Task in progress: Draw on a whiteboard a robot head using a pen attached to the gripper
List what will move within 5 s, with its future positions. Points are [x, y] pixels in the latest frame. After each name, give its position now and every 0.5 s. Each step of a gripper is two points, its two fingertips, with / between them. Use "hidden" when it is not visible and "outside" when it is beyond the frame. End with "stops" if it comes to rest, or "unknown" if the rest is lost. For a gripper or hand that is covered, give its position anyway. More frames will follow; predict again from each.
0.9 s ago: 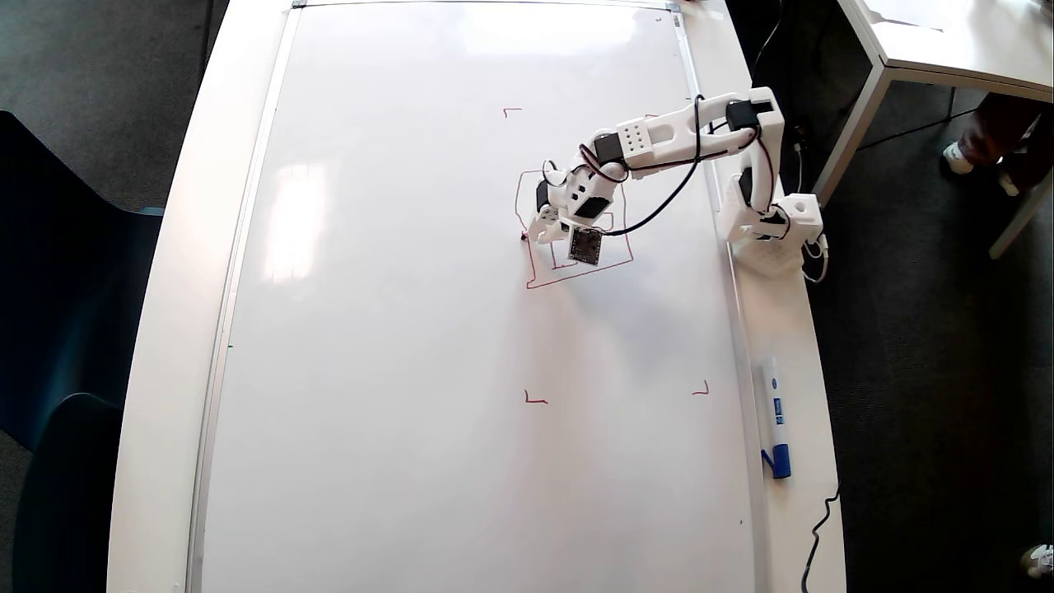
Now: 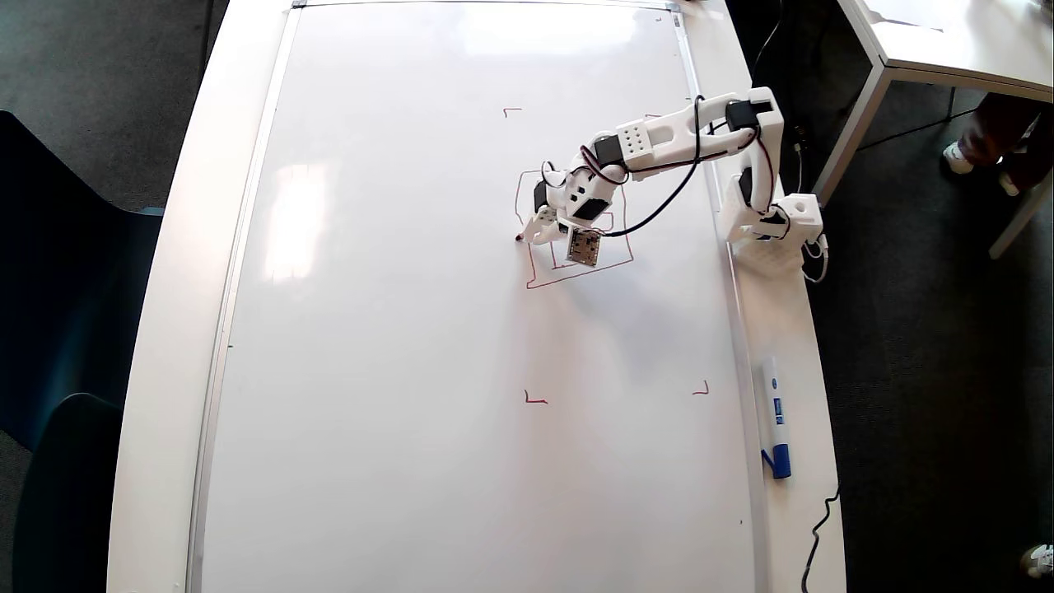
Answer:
red marker pen: [537, 222] [520, 224] [514, 230] [513, 243] [500, 233] [495, 222] [502, 210] [508, 216] [513, 227] [529, 211] [571, 164]
gripper: [524, 244]/[524, 244] [506, 248]/[505, 247] [500, 251]/[500, 251] [501, 270]/[501, 270] [481, 273]/[481, 273] [475, 234]/[475, 234] [490, 232]/[490, 232] [499, 244]/[499, 243] [501, 260]/[501, 260] [493, 231]/[493, 231] [556, 190]/[556, 190]

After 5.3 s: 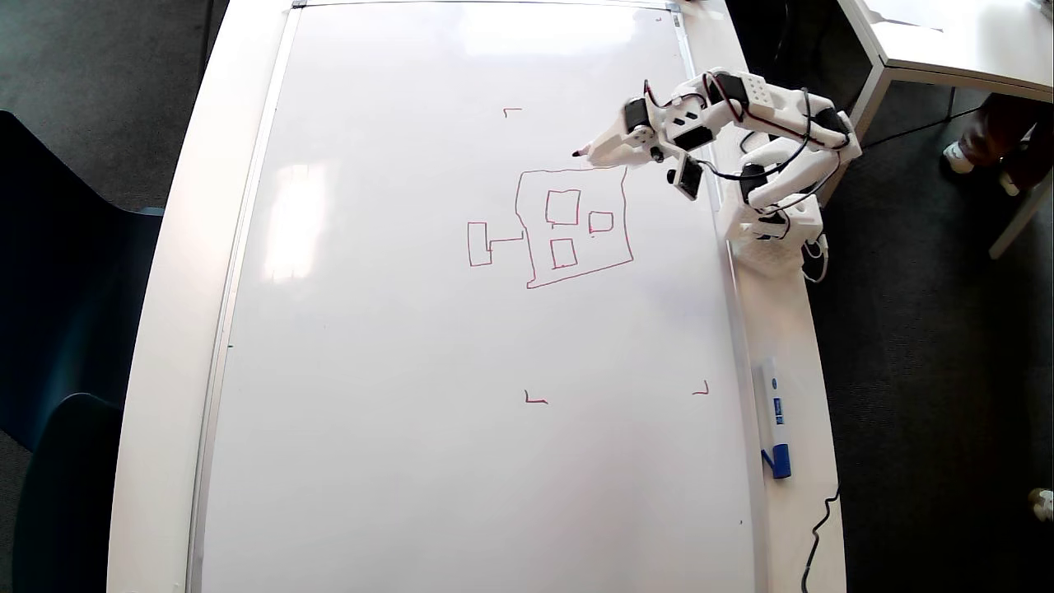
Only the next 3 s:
red marker pen: [606, 143] [609, 145] [641, 135] [708, 96] [765, 66] [788, 68] [797, 69]
gripper: [582, 163]/[582, 163] [578, 162]/[578, 162] [595, 154]/[595, 154] [678, 79]/[678, 79] [796, 55]/[796, 55] [831, 59]/[831, 59] [831, 59]/[831, 59]

